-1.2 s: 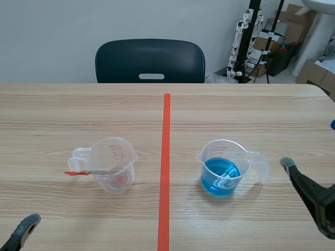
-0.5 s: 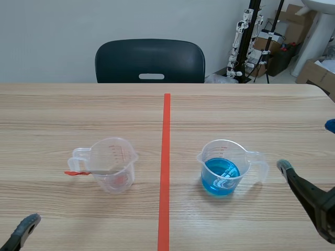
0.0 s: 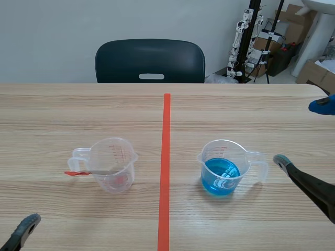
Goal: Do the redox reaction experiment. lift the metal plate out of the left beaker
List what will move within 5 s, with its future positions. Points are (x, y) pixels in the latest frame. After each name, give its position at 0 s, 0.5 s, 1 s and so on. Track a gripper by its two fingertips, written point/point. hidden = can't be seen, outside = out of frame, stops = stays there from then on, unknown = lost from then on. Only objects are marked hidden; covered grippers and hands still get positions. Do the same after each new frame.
metal plate with red tab: (100, 173) (100, 173) (100, 173) (100, 173) (100, 173) (100, 173) (100, 173) (100, 172) (101, 167) (102, 157) (102, 147)
robot's left gripper: outside/(29, 217) outside/(36, 226) outside outside outside (9, 227)/(54, 250) (6, 226)/(52, 248) outside/(43, 242) outside/(44, 242) stops
robot's right gripper: (285, 154)/(322, 106) (283, 149)/(306, 90) (246, 148)/(260, 88) (185, 168)/(194, 114) (134, 175)/(144, 122) (101, 183)/(112, 130) (92, 182)/(102, 138) (91, 175)/(96, 153) (93, 165)/(94, 162) (93, 161)/(93, 160) (102, 128)/(102, 127)

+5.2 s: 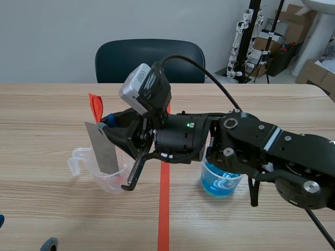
metal plate with red tab: (103, 143) (99, 124) (91, 92) (82, 61) (80, 65) stops
robot's right gripper: (105, 122)/(106, 121) (109, 121)/(109, 120) (93, 58)/(93, 57) (69, 0)/outside (78, 13)/(79, 13) stops

